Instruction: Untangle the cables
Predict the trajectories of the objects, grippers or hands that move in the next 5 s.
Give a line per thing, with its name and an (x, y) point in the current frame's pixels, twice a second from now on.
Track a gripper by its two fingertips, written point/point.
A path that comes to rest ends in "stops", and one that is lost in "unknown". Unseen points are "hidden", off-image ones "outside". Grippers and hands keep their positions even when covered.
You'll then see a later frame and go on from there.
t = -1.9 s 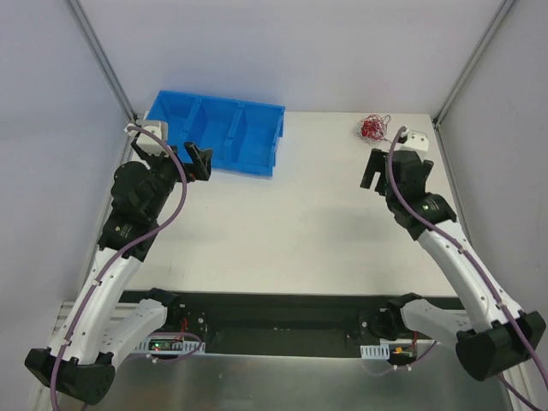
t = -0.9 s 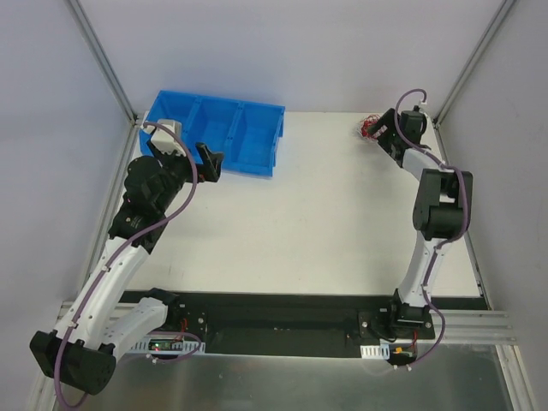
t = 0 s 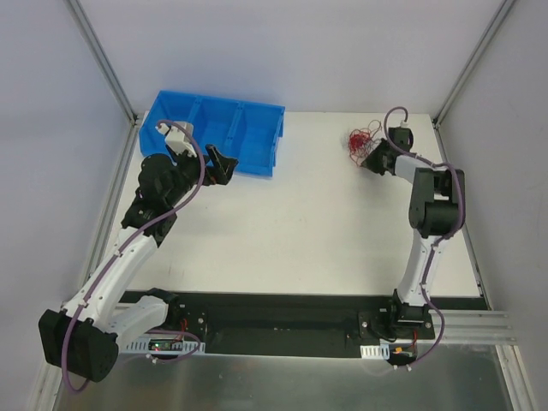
tangled cable bundle: (363, 143) (309, 211) (281, 245) (281, 246) (281, 246) (281, 246) (287, 244) (292, 241) (290, 240) (292, 238) (322, 237)
red cable: (362, 141) (308, 209) (279, 244) (279, 245) (279, 245) (279, 245) (282, 238) (276, 227) (273, 219) (257, 202) (243, 176)
red cable: (360, 143) (306, 211) (279, 249) (278, 249) (278, 249) (278, 249) (285, 246) (292, 242) (290, 241) (292, 240) (321, 239)
robot's left gripper: (211, 156)/(237, 159) (228, 165)/(249, 167) (235, 170)/(254, 170) (257, 193)/(270, 193) (264, 221)/(276, 222) (279, 225)/(281, 226) (269, 212)/(270, 212) (226, 183)/(226, 184) (234, 159)/(234, 159) (217, 127)/(218, 127) (112, 64)/(113, 65)
robot's right gripper: (363, 163)/(363, 163) (314, 230)/(314, 230) (302, 245)/(314, 243) (283, 239)/(297, 235) (283, 239)/(298, 236) (284, 241)/(298, 239) (298, 239)/(306, 239) (327, 241)/(327, 241) (307, 239)/(326, 231) (288, 234)/(299, 230) (328, 237)/(336, 237)

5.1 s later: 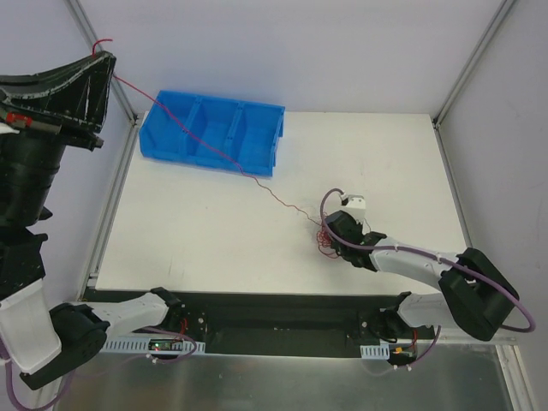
tangled cable bundle: (332, 237) (349, 236) (352, 232) (352, 232) (352, 232) (349, 227) (349, 222) (355, 224) (357, 225) (359, 224) (362, 224)
red cable: (240, 168) (248, 155) (281, 196) (287, 188) (282, 193) (279, 190) (283, 197) (291, 204) (292, 212) (292, 206) (291, 201)
red cable: (330, 239) (348, 238) (351, 235) (351, 235) (351, 235) (348, 230) (349, 224) (356, 227) (358, 228) (362, 226) (365, 224)
robot's left gripper: (112, 48)/(113, 49) (110, 22)/(112, 22) (213, 134)/(213, 134) (204, 142)/(205, 142) (206, 148)/(207, 149) (206, 148)/(207, 148) (210, 149)/(211, 150) (226, 168)/(226, 169) (229, 172)/(229, 173) (213, 153)/(214, 153) (215, 149)/(216, 149)
robot's right gripper: (339, 237)/(347, 238) (359, 237)/(367, 240) (352, 229)/(373, 232) (329, 210)/(346, 225) (339, 204)/(344, 221) (340, 204)/(340, 204) (357, 204)/(357, 204) (350, 213)/(355, 225) (344, 211)/(344, 211) (376, 165)/(376, 165) (362, 191)/(362, 191)

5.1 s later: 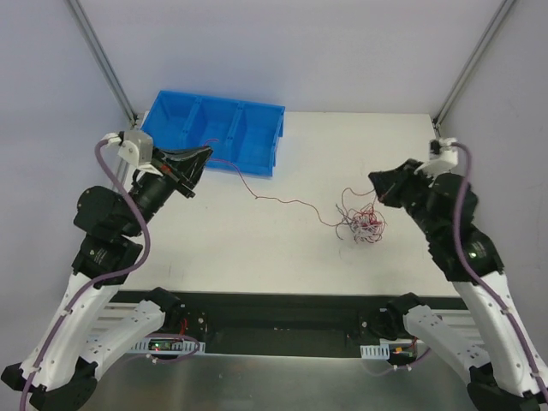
tangled cable bundle: (362, 223) (353, 230) (345, 236) (337, 239) stops
red cable: (291, 199) (274, 215) (256, 231) (251, 242) (263, 246) (267, 254) (265, 261) (264, 255) (258, 185) (251, 103) (250, 91)
red cable: (366, 223) (356, 230) (347, 236) (339, 239) stops
robot's left gripper: (210, 146)/(211, 146) (210, 146)/(211, 147) (214, 185)/(214, 185) (255, 212)/(255, 212) (272, 221)/(277, 221) (264, 215)/(287, 221) (279, 217)/(295, 236) (278, 228)/(279, 229) (258, 140)/(259, 140) (242, 45)/(243, 46) (237, 13)/(237, 14)
robot's right gripper: (372, 173)/(372, 173) (336, 182)/(336, 182) (251, 218)/(251, 218) (273, 219)/(285, 216) (279, 219)/(293, 211) (292, 216)/(307, 206) (312, 212)/(331, 204) (309, 215)/(326, 206) (313, 211)/(331, 204) stops

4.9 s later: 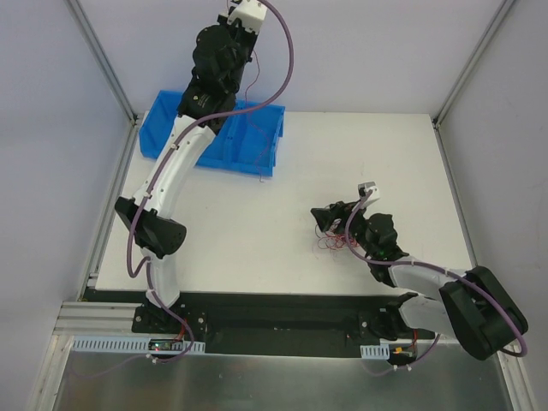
red cable: (251, 94) (249, 93) (253, 124) (254, 142) (253, 150) (253, 154) (253, 138) (252, 147) stops
robot's left gripper: (240, 19)/(240, 20) (233, 12)/(234, 12) (251, 102)/(252, 102) (248, 122)/(249, 122) (257, 140)/(258, 140) (253, 133)/(253, 133) (252, 110)/(252, 110) (257, 139)/(257, 139) (248, 134)/(259, 136) (244, 150)/(247, 150) (243, 164)/(247, 164)

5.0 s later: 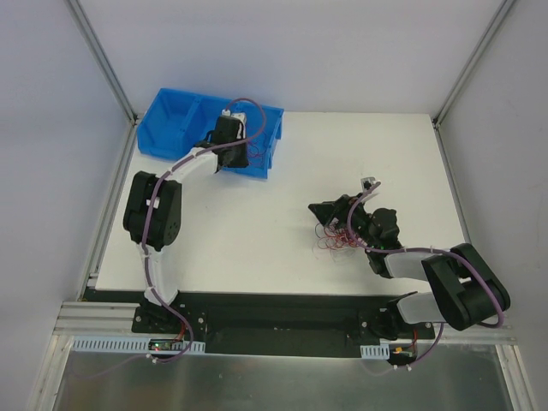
tangled cable bundle: (337, 235) (338, 234) (339, 234) (339, 234) (339, 234) (340, 233) (345, 237) (345, 232) (341, 217) (336, 231) (337, 232)
red cable: (338, 236) (339, 236) (340, 235) (340, 235) (340, 235) (342, 232) (351, 219) (366, 194) (369, 162) (334, 200) (343, 196)
robot's left gripper: (244, 163)/(248, 163) (252, 157)/(259, 157) (255, 158)/(270, 163) (262, 193)/(274, 197) (262, 194)/(273, 199) (262, 193)/(274, 199) (262, 193)/(274, 199) (259, 190)/(272, 198) (258, 189)/(271, 197) (282, 202)/(293, 215) (302, 219)/(318, 230)
robot's right gripper: (310, 204)/(323, 202) (313, 204)/(326, 204) (342, 215)/(362, 222) (347, 238)/(356, 240) (347, 231)/(353, 231) (350, 228)/(350, 228) (394, 148)/(394, 148) (371, 129)/(371, 129) (413, 82)/(413, 82) (334, 157)/(334, 157) (364, 143)/(364, 143)

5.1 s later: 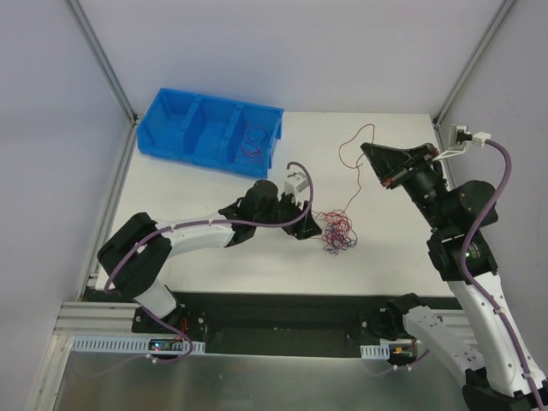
red cable: (346, 194) (331, 205) (321, 206) (273, 178) (256, 156) (266, 137) (259, 103) (253, 108) (256, 125) (259, 136) (262, 144)
robot's left gripper: (311, 220)/(321, 229) (310, 210)/(310, 210) (309, 196)/(310, 196) (264, 141)/(264, 141) (245, 130)/(246, 130) (241, 105)/(241, 105) (237, 64)/(238, 64) (231, 61)/(231, 61) (244, 96)/(245, 96) (248, 124)/(249, 124) (233, 121)/(252, 120)
robot's right gripper: (364, 143)/(364, 143) (345, 177)/(355, 179) (324, 229)/(335, 233) (334, 222)/(344, 230) stops

